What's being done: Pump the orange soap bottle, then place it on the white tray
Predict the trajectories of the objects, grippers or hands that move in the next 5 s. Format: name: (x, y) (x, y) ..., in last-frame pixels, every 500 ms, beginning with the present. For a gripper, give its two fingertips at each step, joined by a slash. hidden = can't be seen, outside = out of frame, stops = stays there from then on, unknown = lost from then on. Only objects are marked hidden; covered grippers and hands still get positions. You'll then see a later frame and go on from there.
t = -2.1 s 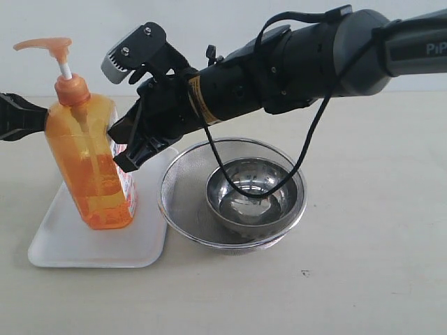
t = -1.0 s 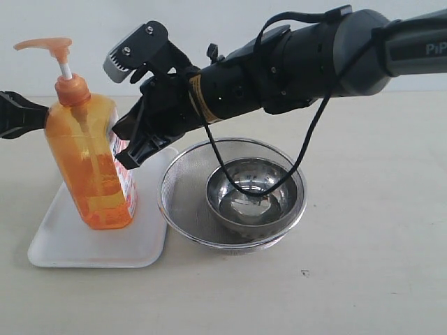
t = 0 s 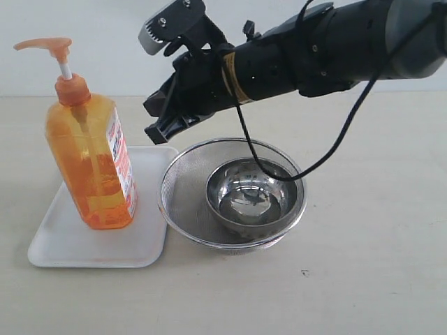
robot's right gripper: (145, 104)/(145, 103) (194, 100)/(194, 100) (236, 89)/(236, 89) (263, 79)/(263, 79) (264, 76)/(265, 76) stops

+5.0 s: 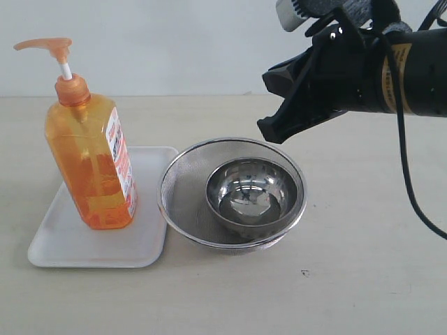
robot's right gripper: (265, 75)/(265, 75) (260, 79)/(260, 79) (258, 79)/(259, 79) (258, 79)/(259, 79) (258, 79)/(259, 79) (258, 80)/(258, 79) (258, 80)/(258, 79) (267, 72)/(267, 72) (316, 2)/(316, 2) (423, 0)/(423, 0) outside

